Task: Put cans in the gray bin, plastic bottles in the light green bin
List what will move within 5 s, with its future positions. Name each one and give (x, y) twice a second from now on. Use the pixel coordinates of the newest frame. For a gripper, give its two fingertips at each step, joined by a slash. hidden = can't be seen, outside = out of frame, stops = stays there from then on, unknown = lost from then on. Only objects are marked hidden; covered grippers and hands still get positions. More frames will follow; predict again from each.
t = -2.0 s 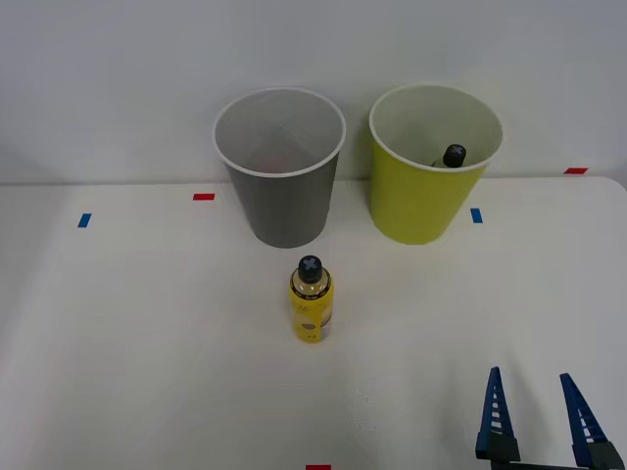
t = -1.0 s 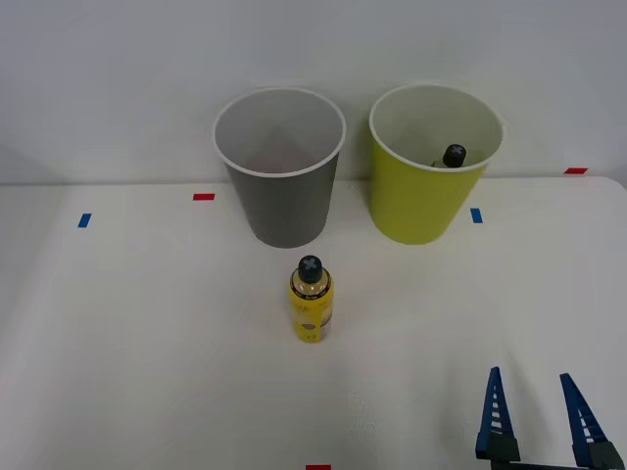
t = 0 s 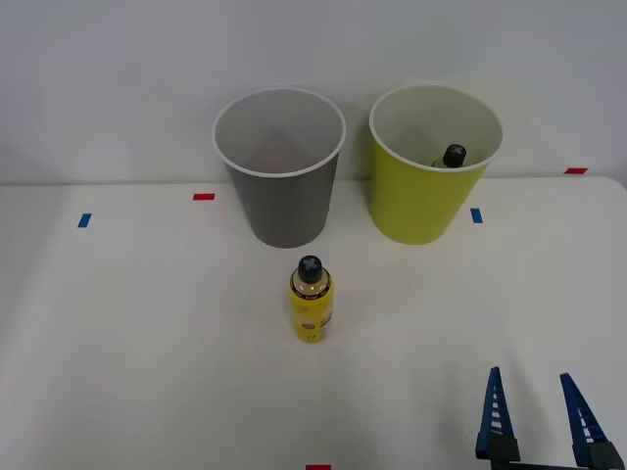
robot's right gripper: (499, 372)/(562, 378) (499, 372)/(562, 378) (496, 385)/(559, 389) (480, 392)/(539, 384) (432, 384)/(494, 356) (372, 363)/(429, 323) (330, 343)/(385, 300) (304, 324)/(357, 284) (279, 304)/(331, 266) (268, 307)/(320, 265) (269, 303)/(320, 261)

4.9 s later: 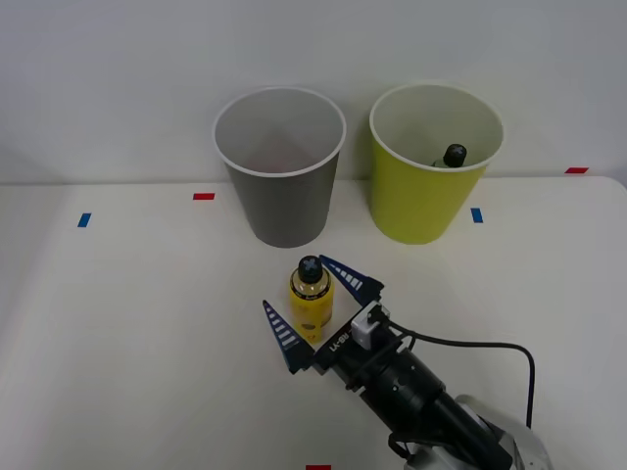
yellow-labeled plastic bottle: (312, 302) (311, 303) (324, 308) (376, 302) (452, 264) (484, 198) (482, 91) (480, 45) (487, 30) (470, 36) (439, 94)
robot's right gripper: (268, 303)/(320, 261) (287, 288)/(307, 272) (305, 284)/(315, 277) (361, 275)/(372, 269) (440, 229)/(452, 226) (482, 157)/(492, 157) (487, 42)/(495, 47) outside outside outside (447, 12)/(457, 16)

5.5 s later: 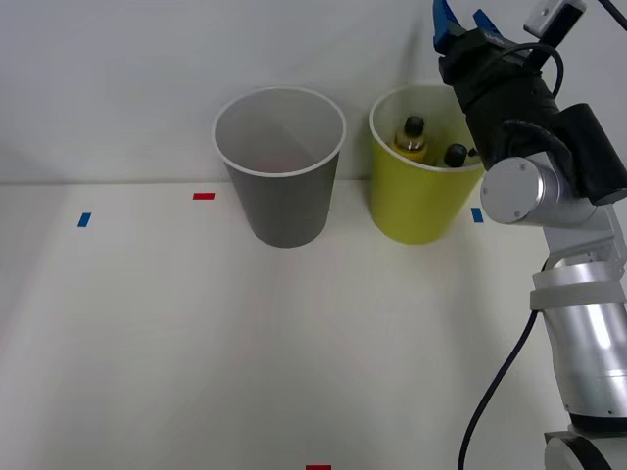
yellow-labeled plastic bottle: (408, 160) (411, 196) stops
robot's right gripper: outside/(477, 12) outside/(483, 2) (468, 1)/(504, 14) (504, 100)/(542, 107) (507, 192)/(549, 195) (483, 235)/(528, 237) (461, 266)/(503, 268) (456, 302)/(493, 303) (459, 338)/(497, 340) (469, 371)/(508, 370) (519, 390)/(570, 399)

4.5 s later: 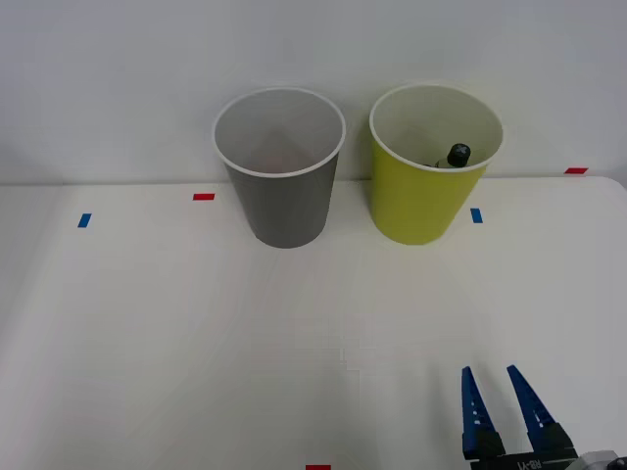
robot's right gripper: (471, 373)/(511, 372) (520, 391)/(571, 400) (505, 392)/(550, 402) (495, 403)/(538, 413) (478, 403)/(525, 405) (455, 402)/(503, 394) stops

